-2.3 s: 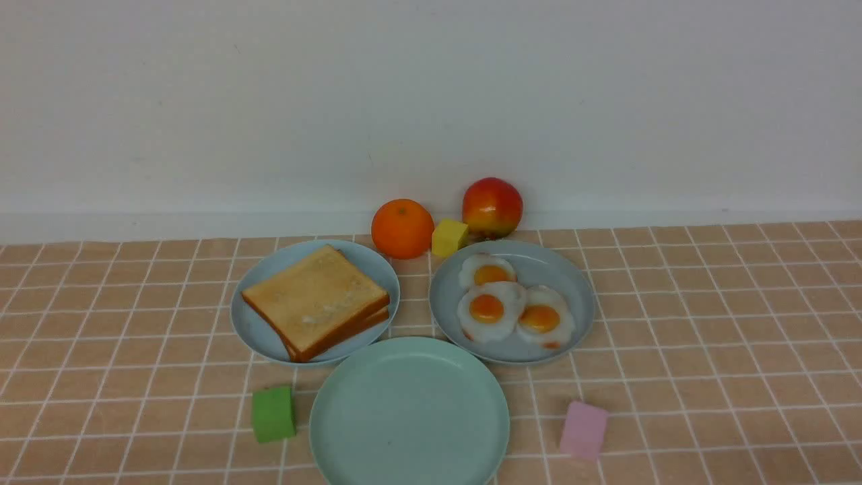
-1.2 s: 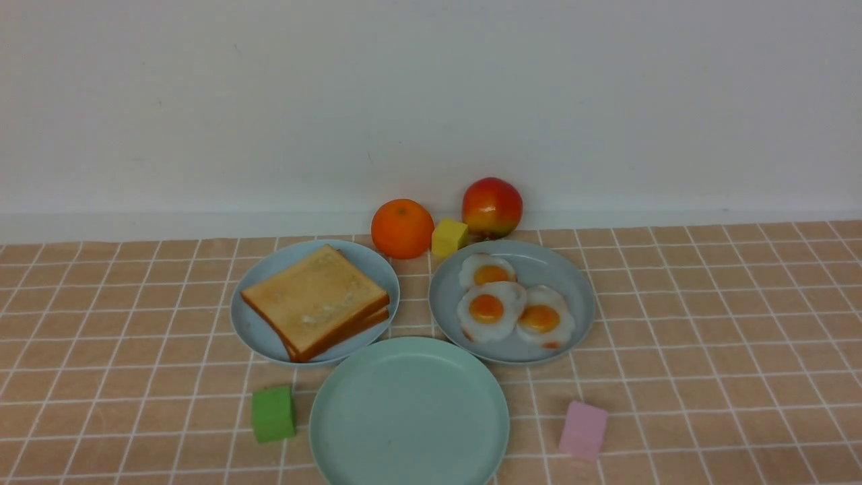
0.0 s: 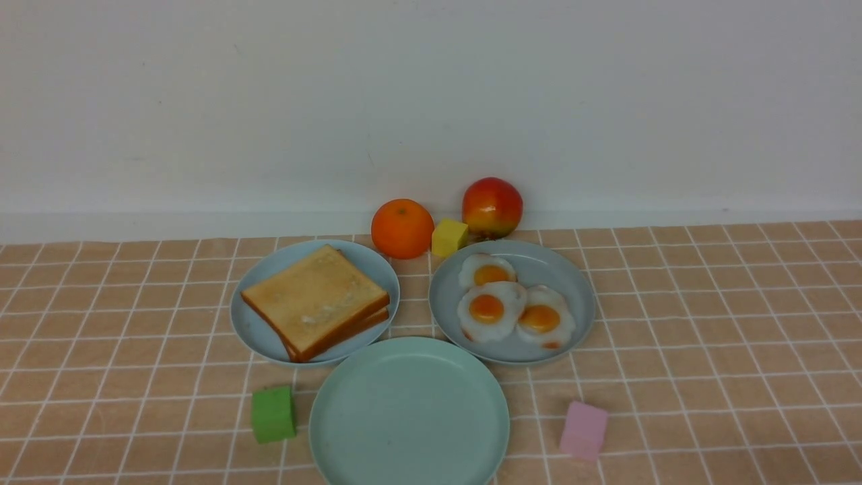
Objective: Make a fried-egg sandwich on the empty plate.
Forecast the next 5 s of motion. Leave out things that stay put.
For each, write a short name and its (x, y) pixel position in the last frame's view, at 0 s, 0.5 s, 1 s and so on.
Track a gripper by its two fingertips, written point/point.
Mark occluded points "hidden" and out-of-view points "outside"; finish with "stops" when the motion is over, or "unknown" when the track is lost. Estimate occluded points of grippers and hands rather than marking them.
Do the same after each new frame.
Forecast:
robot's left gripper: outside outside outside outside outside/(29, 266) (205, 349)/(228, 329) (264, 322)/(282, 306) (270, 310)/(286, 294) (270, 311)/(287, 295) (273, 322)/(290, 306) (276, 329)/(293, 315)
robot's right gripper: outside outside outside outside outside (719, 421)/(746, 417) outside/(666, 469) (641, 479)/(658, 461) stops

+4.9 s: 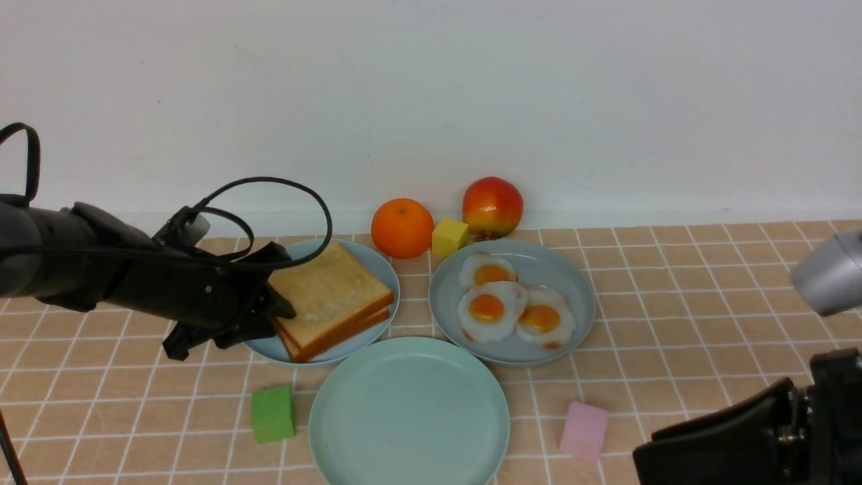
toast slice: (326, 296) (344, 320) (361, 344) (380, 368) (398, 401) (404, 416) stops
robot's left gripper: (275, 329)/(292, 314) (289, 322)/(290, 321) (290, 239)/(291, 238) (319, 397)/(321, 396) (328, 402)/(337, 395) (322, 377)/(353, 355) (299, 260)/(326, 248) (157, 322)/(167, 326) (176, 374)/(176, 374) (241, 408)/(241, 408) (250, 415)/(250, 415)
robot's right gripper: (640, 472)/(657, 455) (640, 472)/(657, 455) (640, 472)/(657, 455) (641, 451)/(659, 434) (640, 437)/(659, 422) (641, 438)/(659, 422) (643, 385)/(679, 373) (558, 259)/(598, 263) (514, 267)/(543, 273) (508, 293)/(535, 300) (510, 296)/(527, 301)

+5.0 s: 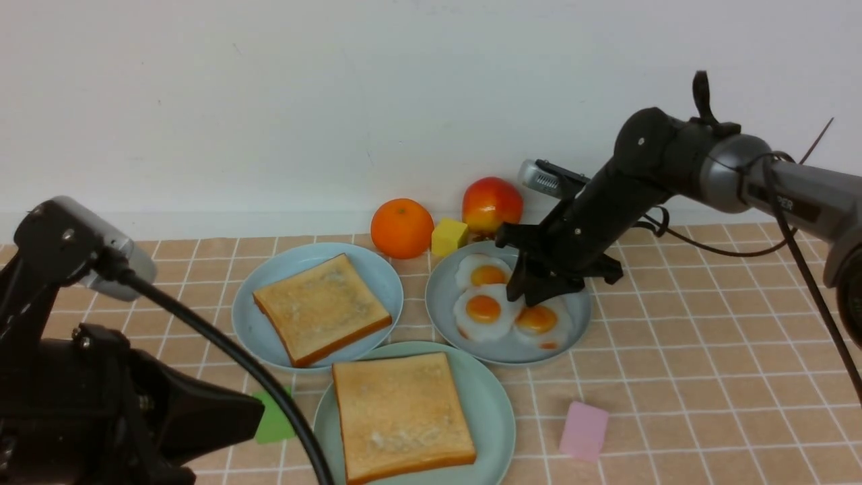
fried egg: (488, 313) (483, 313) (488, 314) (489, 317) (487, 317) (484, 315) (478, 282) (440, 312) (393, 396) (401, 403) (401, 403)
robot's left gripper: (250, 415)/(250, 415) (250, 416)/(250, 416) (250, 423)/(251, 424) (250, 427)/(252, 429) (249, 424)/(252, 428) (249, 424)/(252, 428) (246, 425)/(251, 429) (219, 433)/(225, 437) (218, 433)/(226, 438) (214, 314)/(226, 314) (252, 299)/(284, 279)
robot's right gripper: (510, 296)/(527, 301) (505, 296)/(523, 301) (522, 297)/(522, 297) (534, 278)/(536, 278) (499, 297)/(525, 307) (512, 315)/(518, 317) (516, 271)/(521, 272) (436, 291)/(441, 290) (417, 384)/(422, 383) (434, 313)/(469, 300) (515, 304)/(537, 281)

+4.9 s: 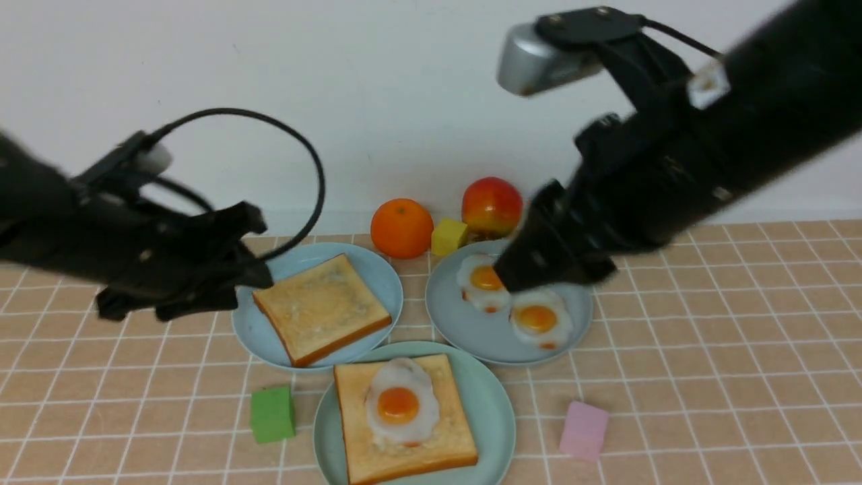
toast slice: (322, 310) (322, 310) (322, 299) (337, 274) (396, 380) (396, 393) stops
robot's left gripper: (238, 297)/(269, 279) (269, 311)/(300, 289) (278, 336)/(299, 321) (274, 241)/(276, 239) (339, 377)/(341, 377) (341, 403)/(349, 400) (313, 388)/(360, 371) (218, 407)/(254, 406) outside outside outside
robot's right gripper: (505, 277)/(534, 256) (565, 385)/(568, 376) (575, 412)/(576, 411) (583, 433)/(584, 431) (584, 435)/(585, 431) (583, 439)/(585, 433) (636, 414)/(641, 407) (813, 444)/(820, 434) outside stops

